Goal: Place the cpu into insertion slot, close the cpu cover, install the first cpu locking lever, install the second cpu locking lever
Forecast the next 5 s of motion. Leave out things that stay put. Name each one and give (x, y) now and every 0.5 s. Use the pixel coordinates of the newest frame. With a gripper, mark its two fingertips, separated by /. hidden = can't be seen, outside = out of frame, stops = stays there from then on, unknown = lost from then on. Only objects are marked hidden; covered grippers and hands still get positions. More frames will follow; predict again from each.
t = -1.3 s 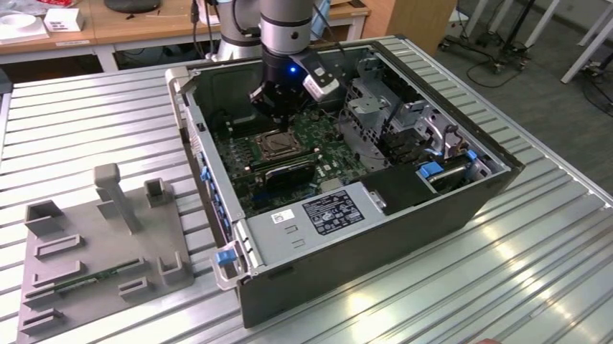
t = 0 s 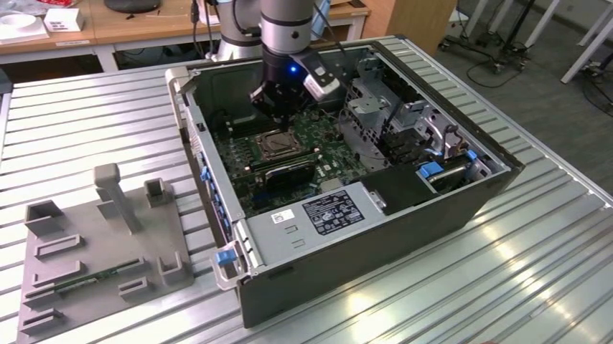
gripper: (285, 132)/(285, 132) (286, 133)/(286, 133) (287, 135)/(287, 135) (287, 136)/(287, 136) (288, 136)/(288, 136) (289, 138)/(289, 138) (289, 139)/(289, 139) (288, 141)/(288, 141) (286, 142)/(286, 142) (284, 144)/(284, 144) (280, 146)/(280, 146)

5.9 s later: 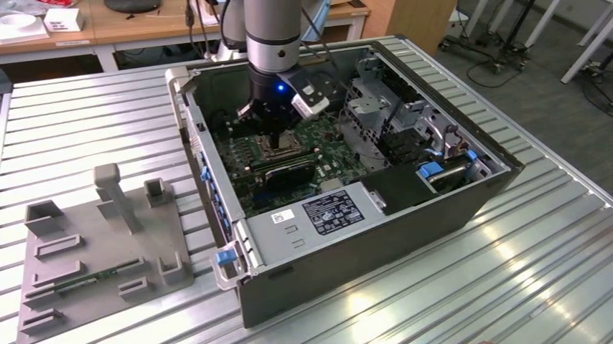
gripper: (276, 149)/(276, 149) (274, 151)/(274, 151) (274, 151)/(273, 151) (273, 152)/(273, 152) (273, 153)/(273, 153) (272, 155)/(272, 155) (270, 158)/(270, 158) stops

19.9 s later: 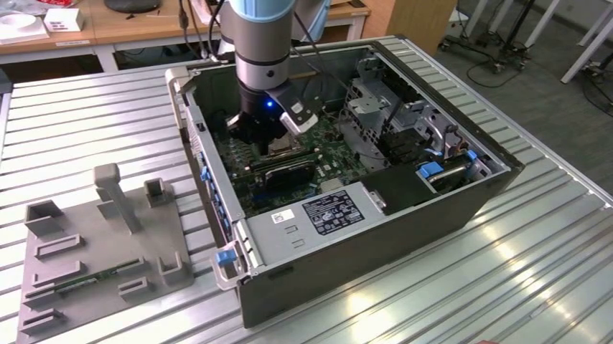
gripper: (266, 155)/(265, 155) (266, 151)/(266, 151) (267, 152)/(267, 152) (268, 153)/(268, 153) (272, 152)/(272, 152) (280, 150)/(280, 150) (287, 148)/(287, 148) (287, 146)/(287, 146) (285, 143)/(285, 143) stops

